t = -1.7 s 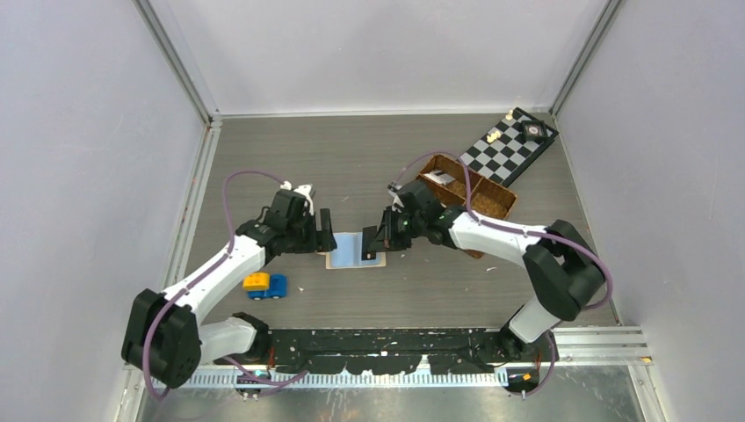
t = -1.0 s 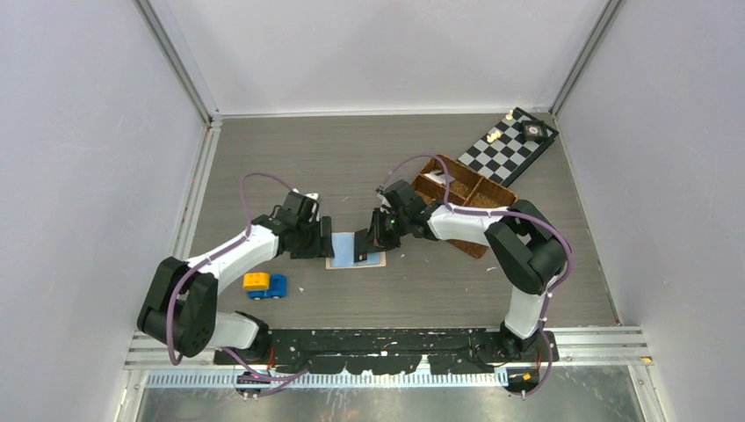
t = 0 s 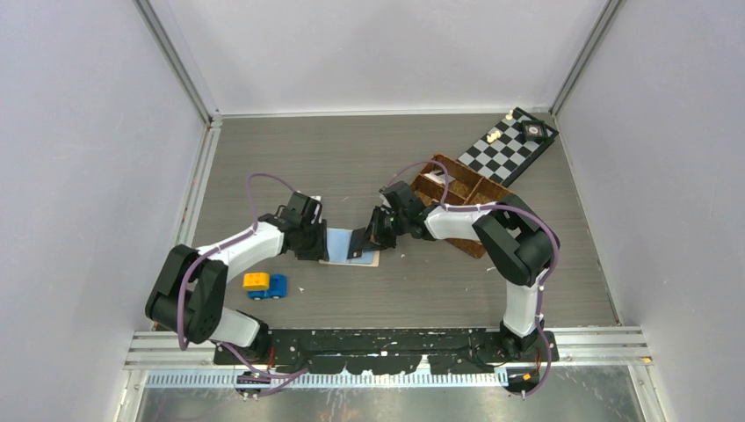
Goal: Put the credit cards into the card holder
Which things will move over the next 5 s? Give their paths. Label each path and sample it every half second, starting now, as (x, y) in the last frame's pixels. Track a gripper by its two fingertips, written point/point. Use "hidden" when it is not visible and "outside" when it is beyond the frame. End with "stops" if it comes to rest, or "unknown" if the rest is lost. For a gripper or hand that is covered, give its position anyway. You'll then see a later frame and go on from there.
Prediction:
tan card holder with blue sleeves: (349, 247) (349, 247) (349, 247) (349, 247) (349, 247) (349, 247) (349, 247) (352, 247) (367, 249) (375, 251) (375, 251)
black credit card: (356, 244) (356, 244) (356, 244) (356, 245) (356, 245) (354, 246) (351, 246) (352, 246) (366, 247) (372, 248) (372, 248)
robot's left gripper: (319, 258)/(328, 257) (320, 257)/(324, 257) (320, 257)/(324, 257) (320, 257)/(324, 257) (320, 257)/(324, 257) (320, 257)/(324, 257) (321, 257)/(324, 257) (320, 257)/(328, 257) (319, 245)/(334, 245) (329, 248)/(341, 248) (331, 252)/(338, 252)
robot's right gripper: (357, 249)/(357, 249) (356, 250)/(356, 250) (356, 250)/(356, 250) (355, 251)/(355, 251) (355, 253)/(355, 253) (354, 253)/(354, 253) (351, 252)/(351, 252) (346, 248)/(354, 252) (360, 250)/(374, 253) (372, 254)/(391, 253) (372, 252)/(389, 251)

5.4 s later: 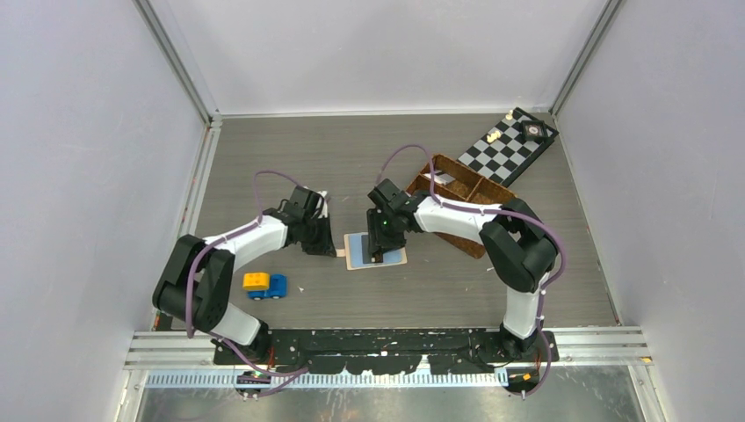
black credit card: (372, 248) (366, 248) (360, 247) stops
robot's left gripper: (334, 253)/(335, 253) (334, 254)/(335, 254) (330, 250)/(331, 250) (315, 244)/(336, 240) (300, 213)/(330, 212) (292, 220)/(324, 223) stops
robot's right gripper: (370, 252)/(383, 251) (364, 252)/(374, 251) (360, 252)/(378, 249) (394, 219)/(420, 213) (403, 203)/(428, 192) (395, 211)/(415, 200) (395, 211)/(413, 201) (396, 210)/(412, 201) (400, 208)/(410, 202) (403, 207)/(409, 203) (404, 203)/(408, 200)

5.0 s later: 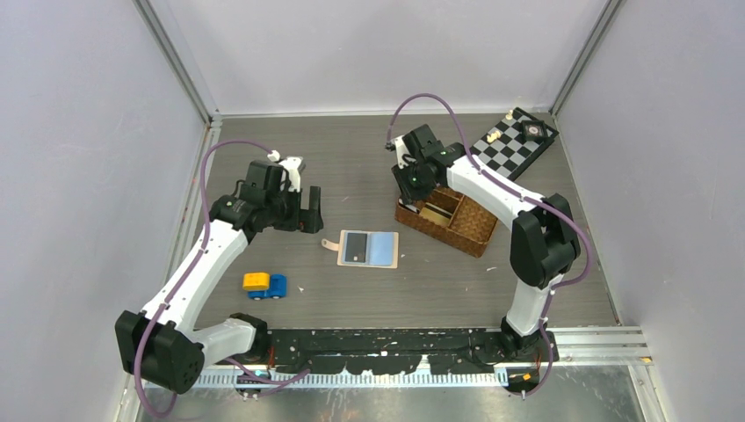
black credit card: (409, 204) (409, 204) hidden hidden hidden (406, 207) (404, 203) (405, 195) (388, 218) (371, 243) (367, 258)
robot's left gripper: (290, 220)/(322, 224) (290, 220)/(322, 224) (290, 220)/(322, 224) (290, 221)/(322, 224) (290, 221)/(322, 224) (290, 221)/(322, 225) (290, 221)/(322, 225) (292, 223)/(323, 226) (313, 223)/(337, 231) (349, 239)/(360, 256) (364, 260)/(364, 260)
robot's right gripper: (404, 203)/(409, 200) (399, 206)/(412, 198) (396, 212)/(413, 203) (396, 214)/(408, 207) (398, 212)/(408, 206) (400, 210)/(405, 207) (403, 205)/(404, 205) (409, 188)/(409, 188) (396, 199)/(396, 199) (376, 235)/(376, 235) (373, 248)/(373, 248)

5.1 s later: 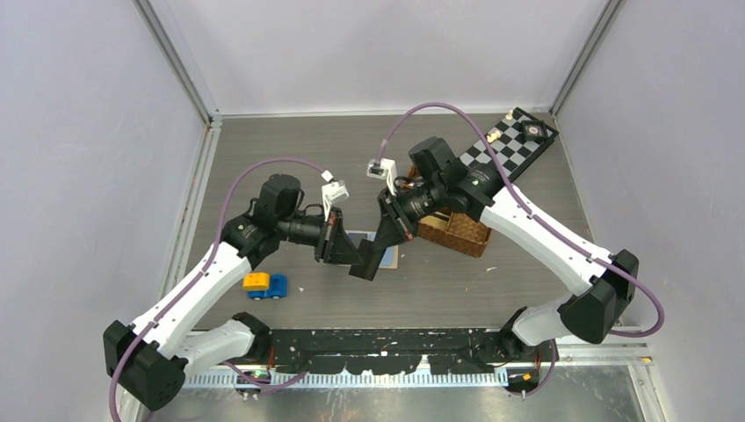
black credit card: (367, 260) (355, 247) (357, 247) (359, 249) stops
robot's left gripper: (364, 260)/(364, 260) (353, 249)/(353, 249) (356, 249)/(356, 249) (357, 251)/(358, 251) stops
robot's right gripper: (373, 248)/(373, 247) (382, 241)/(395, 238) (383, 246)/(391, 247) (386, 250)/(393, 252) stops

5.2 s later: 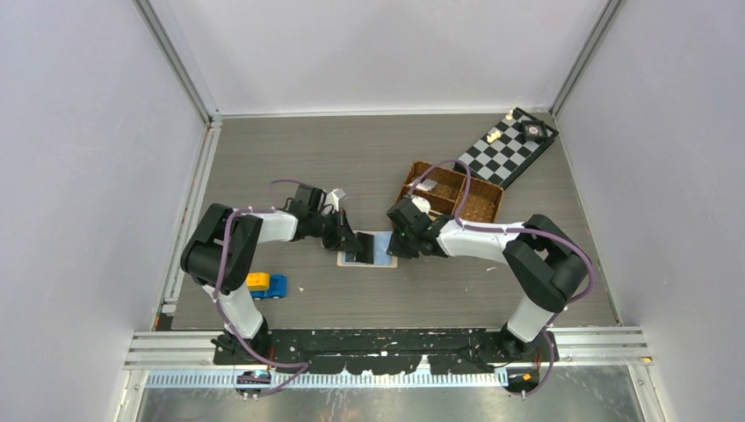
black credit card: (364, 247) (366, 247) (368, 248) (370, 248) (371, 249) (372, 249) (376, 249) (380, 249) stops
robot's left gripper: (363, 249)/(363, 249) (365, 249)/(365, 248) (368, 250)/(369, 249) (361, 249)/(370, 247) (355, 249)/(367, 247) (358, 249)/(369, 247) (368, 251)/(378, 249) (373, 251)/(383, 250) (375, 250)/(385, 250) (368, 247)/(384, 248) (338, 246)/(358, 246)

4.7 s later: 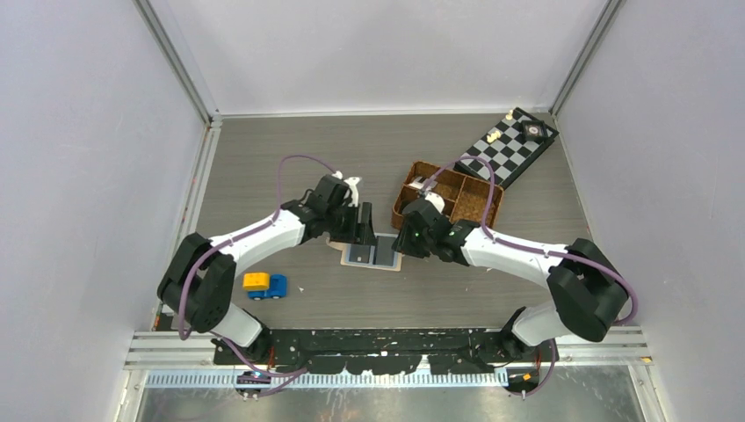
black credit card: (384, 251) (384, 251) (384, 251) (384, 250) (382, 248) (380, 245) (374, 244) (367, 245) hidden hidden hidden
robot's left gripper: (356, 240)/(375, 241) (335, 246)/(354, 247) (332, 248)/(350, 249) (333, 248)/(349, 249) (340, 249)/(350, 249) (345, 250)/(353, 250) (345, 250)/(353, 250) (342, 253)/(351, 253) (320, 250)/(335, 249) stops
robot's right gripper: (394, 247)/(401, 249) (393, 254)/(398, 255) (392, 254)/(396, 256) (394, 255)/(397, 256) (391, 251)/(393, 251) (376, 245)/(379, 245) (371, 250)/(380, 251) (360, 246)/(373, 247) (368, 242)/(383, 244) (371, 245)/(389, 246) (375, 245)/(394, 247)

